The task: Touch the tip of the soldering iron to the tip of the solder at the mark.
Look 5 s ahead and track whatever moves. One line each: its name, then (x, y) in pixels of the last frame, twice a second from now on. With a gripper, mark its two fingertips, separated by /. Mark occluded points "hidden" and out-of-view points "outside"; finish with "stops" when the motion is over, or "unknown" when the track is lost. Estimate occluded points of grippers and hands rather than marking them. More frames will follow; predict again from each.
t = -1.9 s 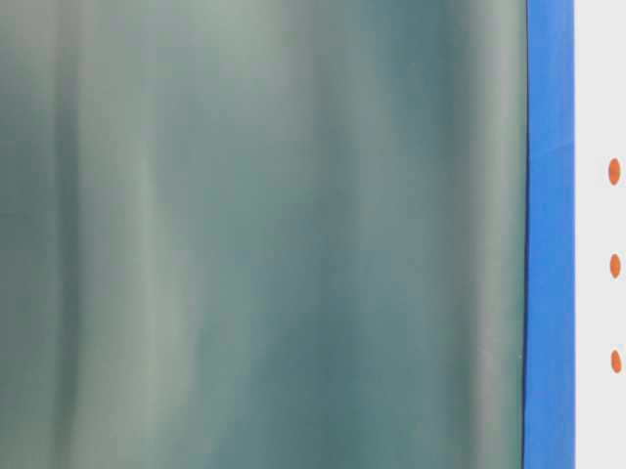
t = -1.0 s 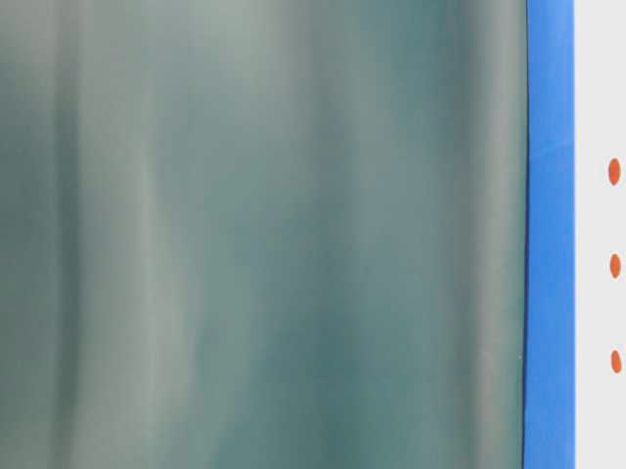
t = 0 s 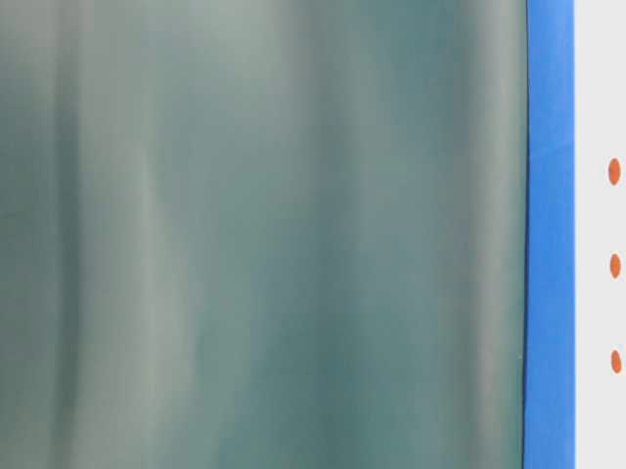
red-handled soldering iron: hidden hidden hidden hidden hidden (566, 55) (508, 93) (502, 93) (498, 96) (503, 105) (515, 117)
yellow solder wire: hidden hidden hidden hidden hidden hidden (503, 390) (516, 401) (554, 414) (584, 409) (601, 394)
robot's left gripper: outside outside outside outside outside outside (465, 444)/(467, 446) (474, 453)/(476, 454) outside outside outside
robot's right gripper: outside outside outside outside outside outside (506, 32)/(504, 32) (507, 31)/(504, 31) (500, 39)/(498, 39) (502, 43)/(499, 44) (505, 43)/(503, 44)

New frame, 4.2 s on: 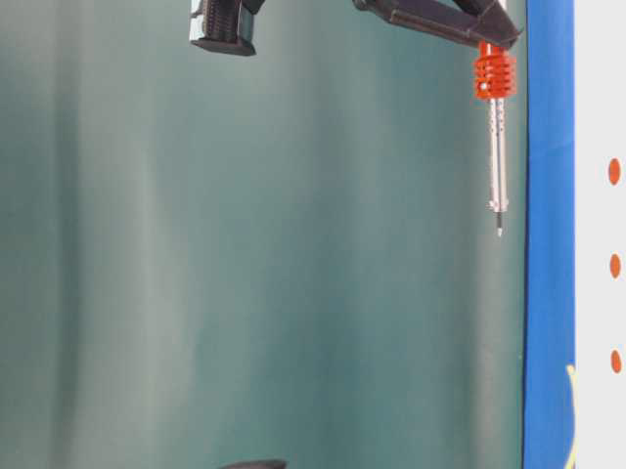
red-handled soldering iron: (496, 98) (508, 110) (520, 122) (534, 137) (556, 162) (572, 185) (575, 187) stops
yellow solder wire: (574, 417) (591, 403) (608, 388) (622, 376) (622, 376) (622, 376) (622, 376) (622, 376) (622, 376) (622, 376) (586, 414)
robot's right gripper: (501, 44)/(498, 44) (502, 43)/(499, 44) (515, 58)/(512, 58) (544, 142)/(540, 140) (570, 182)/(565, 180) (576, 180)/(571, 177) (581, 182)/(576, 180) stops

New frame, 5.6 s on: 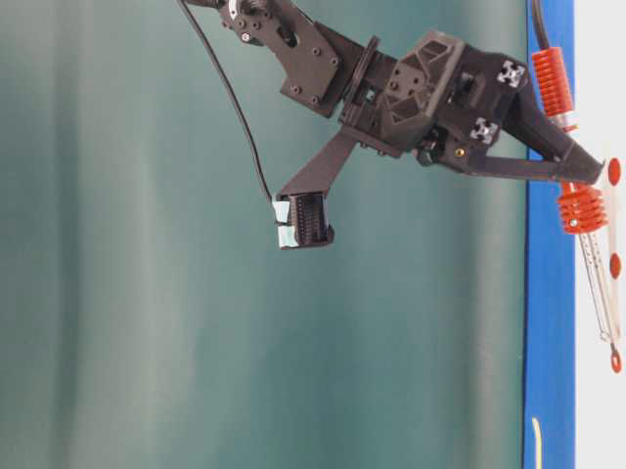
red-handled soldering iron: (577, 187) (523, 127) (522, 100) (521, 104) (527, 104) (543, 104) (577, 111) (584, 112) stops
yellow solder wire: (538, 444) (537, 444) (540, 434) (550, 394) (593, 366) (609, 366) stops
robot's left gripper: outside outside outside (506, 428)/(508, 427) (582, 367)/(586, 365) (589, 370)/(593, 368) stops
robot's right gripper: (583, 182)/(578, 180) (528, 110)/(524, 109) (521, 46)/(517, 47) (523, 49)/(519, 49) (527, 49)/(523, 50) (550, 55)/(545, 55) (584, 81)/(579, 81) stops

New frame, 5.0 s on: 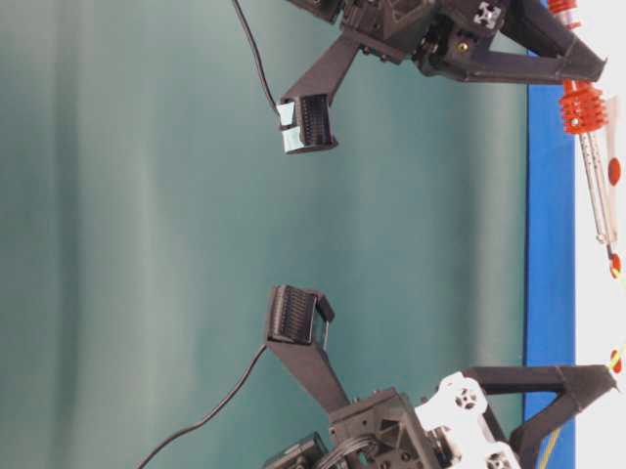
red-handled soldering iron: (584, 111) (584, 111) (584, 111) (584, 111) (582, 111) (545, 108) (529, 75) (524, 61) (528, 61) (543, 61) (576, 64)
yellow solder wire: (609, 365) (609, 365) (603, 368) (571, 381) (553, 392) (553, 391) (546, 386) (531, 356) (541, 317) (559, 307) (557, 306)
robot's left gripper: (592, 369)/(596, 367) (591, 369)/(595, 367) (591, 368)/(595, 367) (551, 383)/(554, 381) (512, 447)/(514, 447) (511, 447)/(513, 447) (510, 446)/(511, 446) (490, 335)/(491, 333) (576, 262)/(579, 259) (582, 261)/(586, 257) (580, 259)/(583, 255)
robot's right gripper: (586, 79)/(581, 78) (586, 79)/(580, 79) (586, 79)/(581, 78) (586, 79)/(580, 79) (585, 80)/(580, 79) (546, 53)/(542, 54) outside outside outside outside outside

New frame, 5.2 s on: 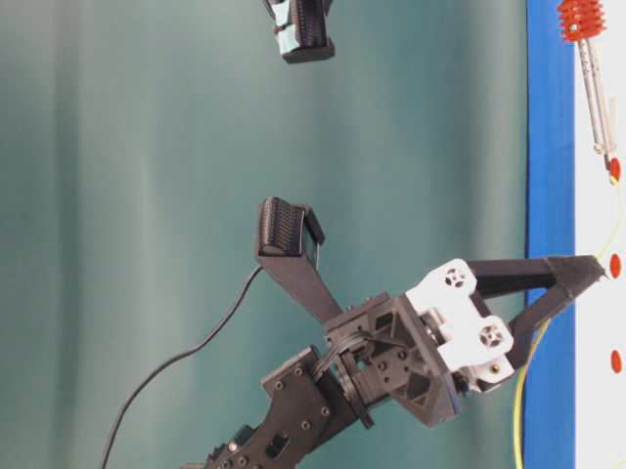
red-handled soldering iron: (590, 64) (593, 64) (593, 64) (593, 64) (593, 64) (593, 64) (593, 64) (593, 64) (584, 64) (565, 64) (529, 58)
yellow solder wire: (557, 306) (561, 311) (557, 307) (556, 306) (557, 307) (557, 307) (557, 307) (540, 312) (507, 330) (486, 359) (485, 368)
robot's left gripper: (580, 259)/(583, 255) (583, 265)/(587, 261) (578, 258)/(582, 254) (579, 257)/(583, 253) (579, 257)/(583, 253) (580, 257)/(584, 253) (580, 257)/(584, 253) (580, 257)/(584, 253) (477, 316)/(479, 313) (462, 364)/(463, 362) (464, 372)/(465, 371)

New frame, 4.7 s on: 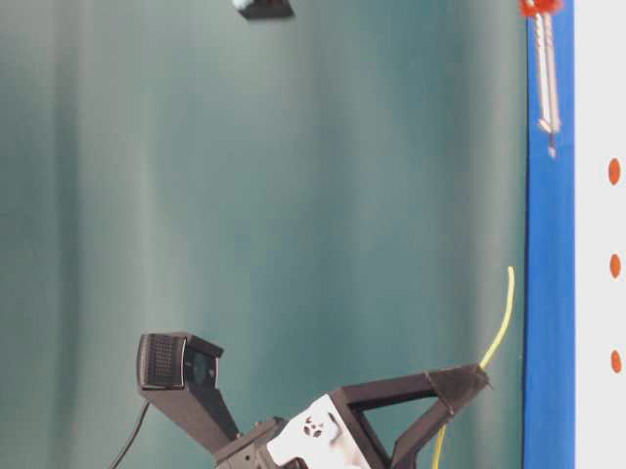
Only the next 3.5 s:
red-handled soldering iron: (546, 61) (530, 55) (557, 45) hidden hidden hidden hidden hidden
robot's left gripper: (464, 367)/(464, 365) (465, 378)/(465, 376) outside outside outside outside outside outside

